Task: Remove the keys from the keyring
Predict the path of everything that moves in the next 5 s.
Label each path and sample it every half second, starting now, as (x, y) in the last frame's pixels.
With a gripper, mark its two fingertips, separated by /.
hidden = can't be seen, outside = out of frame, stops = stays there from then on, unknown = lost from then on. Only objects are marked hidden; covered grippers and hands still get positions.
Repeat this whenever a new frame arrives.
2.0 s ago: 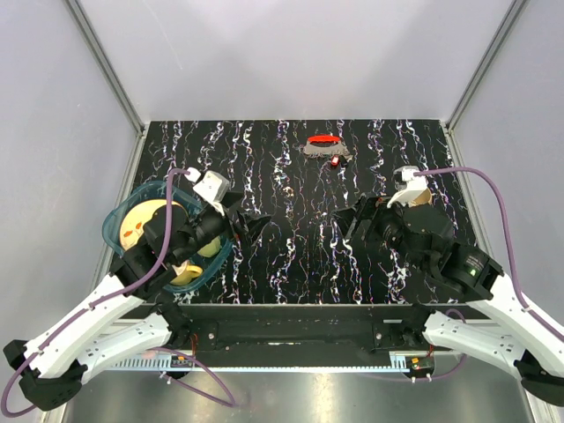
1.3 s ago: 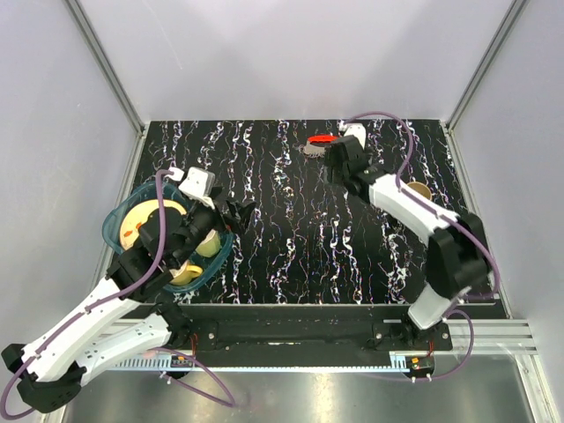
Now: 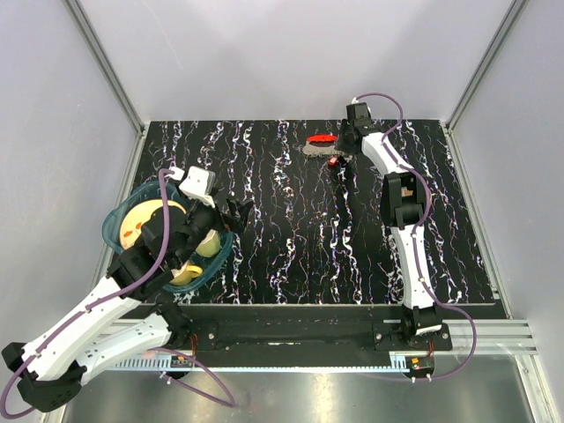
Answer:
metal keyring holder with red handle: (324, 146) (317, 151) (319, 190) (319, 231) (319, 250) (327, 247) (327, 250) (315, 255) stops
key with red tag: (332, 161) (322, 165) (317, 202) (315, 229) hidden hidden hidden (319, 255) stops
left gripper: (254, 202)/(241, 232) (252, 201)/(241, 231) (251, 200)/(241, 229) (250, 199)/(242, 228) (267, 210)/(256, 233) (291, 222)/(284, 238) (287, 203)/(295, 228) (282, 201)/(277, 227) (272, 214)/(251, 234) (270, 220)/(248, 241) (271, 221)/(248, 243)
right gripper: (337, 145)/(343, 155) (336, 153)/(339, 159) (337, 196)/(339, 202) (338, 231)/(340, 237) (339, 238)/(341, 242) (337, 230)/(339, 234) (336, 217)/(339, 220) (338, 217)/(343, 223) (338, 241)/(348, 252) (334, 254)/(345, 264) (326, 255)/(339, 264)

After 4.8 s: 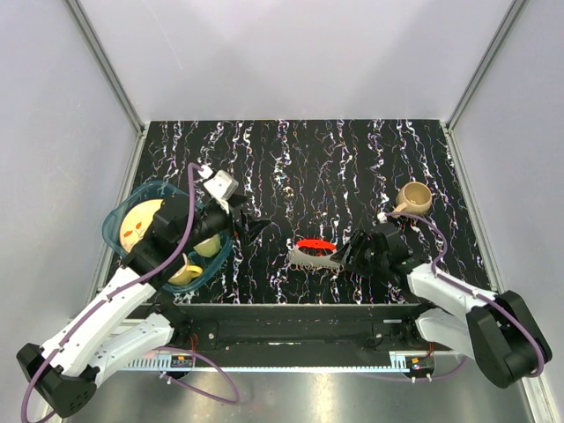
metal keyring holder with red handle: (315, 255) (306, 252) (300, 255) (298, 240) (299, 256) (303, 256) (304, 252) (307, 251) (306, 251) (301, 252) (293, 250)
left gripper: (271, 221)/(248, 243) (271, 222)/(248, 244) (273, 225)/(250, 247) (282, 236)/(261, 250) (293, 238)/(269, 250) (297, 242)/(287, 252) (305, 240)/(295, 250) (307, 240)/(298, 248) (306, 240)/(297, 248) (300, 241)/(292, 248) (290, 240)/(283, 247)
right gripper: (331, 257)/(343, 267) (322, 253)/(334, 261) (325, 252)/(329, 255) (323, 228)/(326, 230) (323, 232)/(325, 234) (323, 230)/(325, 233) (324, 226)/(326, 229) (328, 225)/(330, 228) (334, 225)/(334, 231) (337, 228)/(334, 238) (331, 241)/(325, 253)

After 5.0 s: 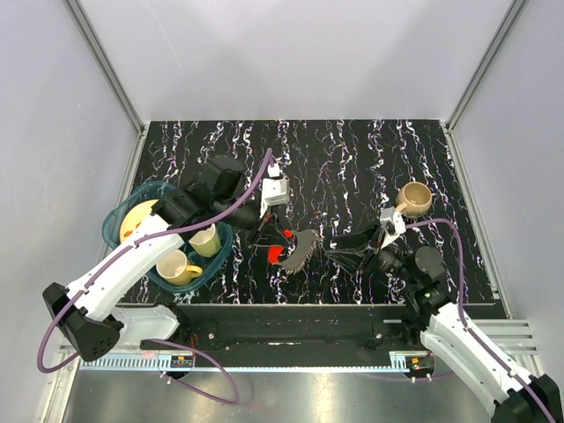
metal keyring holder with red handle: (293, 250) (293, 252) (295, 251) (296, 252) (293, 259) stops
left gripper: (290, 240)/(283, 247) (290, 241)/(283, 248) (293, 240)/(285, 248) (293, 241)/(286, 249) (290, 246)/(284, 253) stops
right gripper: (331, 241)/(325, 253) (324, 240)/(321, 254) (321, 242)/(316, 257) (320, 239)/(314, 255) (318, 238)/(315, 254) (315, 242)/(312, 261) (315, 251)/(309, 271) (316, 252)/(310, 269) (316, 252)/(311, 267) stops

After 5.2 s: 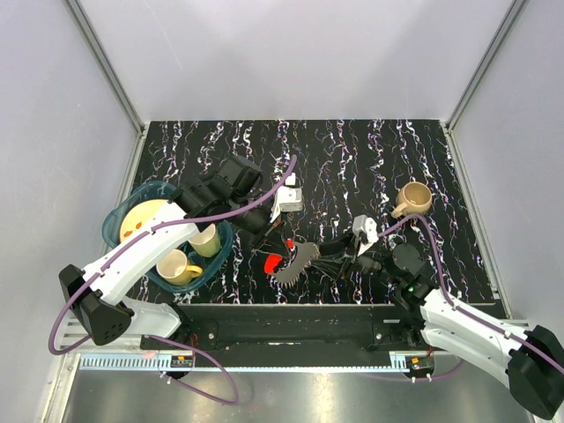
metal keyring holder with red handle: (292, 262) (290, 260) (288, 258) (292, 253) (312, 230) (313, 238) (308, 257) (308, 246) stops
key with red tag: hidden hidden (319, 247) (324, 239) (326, 219) (324, 222) (320, 233) (317, 229) (317, 224) stops
left gripper: (291, 250)/(284, 257) (289, 249)/(282, 256) (287, 248)/(279, 255) (289, 244)/(281, 252) (284, 251)/(267, 263) (282, 240)/(275, 258) (282, 224)/(290, 248) (299, 230)/(305, 253) (305, 240)/(304, 253) (301, 236)/(306, 254) (295, 232)/(306, 255)
right gripper: (318, 248)/(311, 262) (318, 248)/(313, 257) (318, 249)/(315, 253) (324, 240)/(321, 245) (325, 218)/(324, 224) (324, 220)/(324, 226) (322, 230)/(322, 235) (320, 228)/(321, 234) (319, 223)/(320, 229) stops

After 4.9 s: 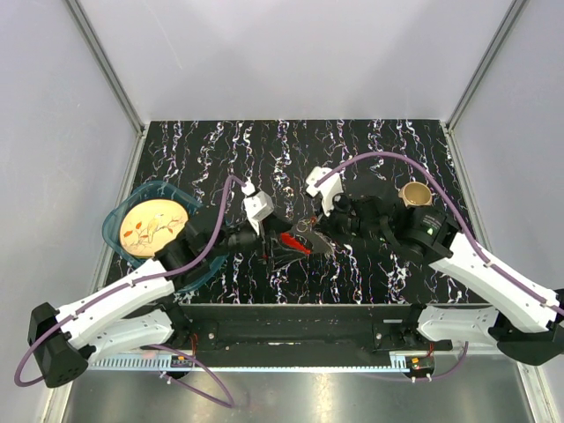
metal keyring holder with red handle: (307, 241) (308, 249) (311, 256) (308, 257) (306, 252) (303, 237) (301, 229) (299, 226) (296, 223) (294, 231) (294, 245)
key with red tag: (314, 220) (315, 229) (316, 238) (312, 246) (308, 251) (305, 235) (303, 225) (300, 221) (298, 218) (301, 221) (308, 234)
left gripper: (295, 229)/(308, 255) (294, 240)/(301, 256) (302, 254)/(299, 262) (303, 256)/(298, 263) (302, 251)/(297, 258) (301, 235)/(296, 243) (297, 229)/(293, 237) (296, 227)/(292, 235) (294, 225)/(290, 232) (293, 233)/(288, 241) (288, 247)/(282, 254)
right gripper: (316, 220)/(316, 226) (318, 231)/(316, 237) (320, 239)/(316, 246) (319, 244)/(314, 253) (318, 245)/(313, 255) (310, 234)/(302, 248) (309, 226)/(297, 240) (305, 221)/(297, 231) (302, 216)/(298, 222) (306, 217)/(304, 222) (314, 232)/(313, 238)

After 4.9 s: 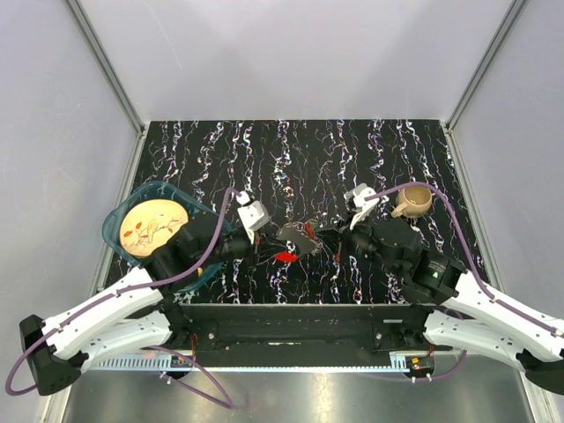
metal keyring holder with red handle: (296, 242) (286, 255) (276, 269) stops
key with red tag: (309, 230) (302, 250) (294, 270) (294, 269) (296, 266) (298, 262) (300, 259) (299, 259) (297, 260) stops
left gripper: (290, 245)/(284, 253) (281, 253)/(274, 262) (272, 262)/(264, 271) stops
right gripper: (316, 230)/(315, 234) (309, 241)/(306, 254) (303, 253)/(298, 273) (300, 255)/(293, 277) (298, 256)/(290, 278) (299, 254)/(292, 272) (299, 251)/(294, 265) stops

